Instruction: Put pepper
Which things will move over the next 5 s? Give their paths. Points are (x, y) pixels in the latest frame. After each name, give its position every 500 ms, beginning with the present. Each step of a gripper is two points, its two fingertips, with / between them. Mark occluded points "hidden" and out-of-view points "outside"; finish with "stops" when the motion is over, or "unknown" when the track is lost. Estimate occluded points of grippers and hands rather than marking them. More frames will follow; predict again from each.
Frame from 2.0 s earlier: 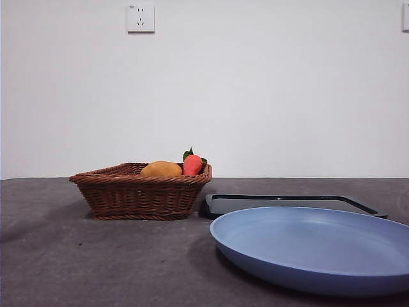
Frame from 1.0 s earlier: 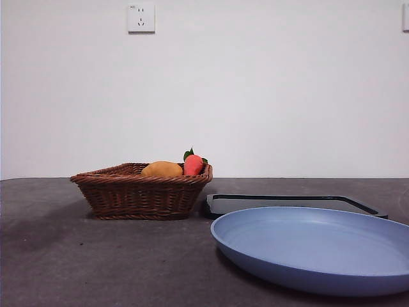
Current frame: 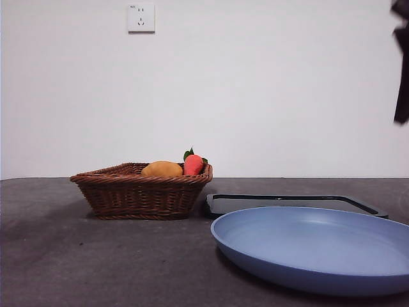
blue plate: (322, 249) (322, 249) (322, 249) (319, 244) (318, 188) (327, 78) (335, 44) (336, 42) (336, 42) (332, 52) (311, 103)
left gripper: outside outside outside outside outside (88, 102)/(121, 83) (126, 168)/(160, 162) (131, 203)/(160, 200) (134, 202)/(152, 201) (138, 173)/(156, 172) (159, 102)/(179, 104)
right gripper: (399, 124)/(408, 123) (379, 193)/(408, 193) (377, 233)/(407, 232) (386, 227)/(397, 226) (387, 164)/(397, 164) (396, 89)/(405, 90) outside outside outside outside (384, 91)/(393, 93)

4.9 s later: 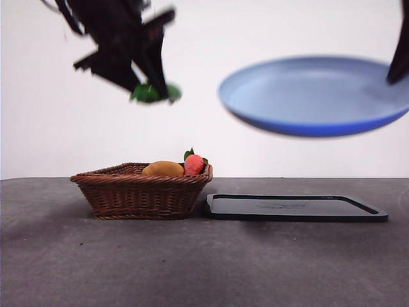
blue plate: (316, 96) (291, 132) (280, 145) (288, 146) (302, 153) (291, 181) (286, 195) stops
green pepper: (156, 93) (227, 118) (254, 130) (274, 135) (301, 146) (293, 177) (289, 192) stops
left gripper: (145, 96)/(164, 98) (214, 124)/(235, 127) (238, 138)/(262, 142) (233, 97)/(257, 94) (222, 27)/(245, 15) outside outside outside outside outside outside
right gripper: (389, 83)/(398, 84) (362, 122)/(372, 125) (351, 138)/(361, 141) (358, 139)/(368, 142) (370, 146)/(378, 148) (349, 176)/(356, 179) (336, 191)/(348, 196) (342, 119)/(361, 127) outside outside outside

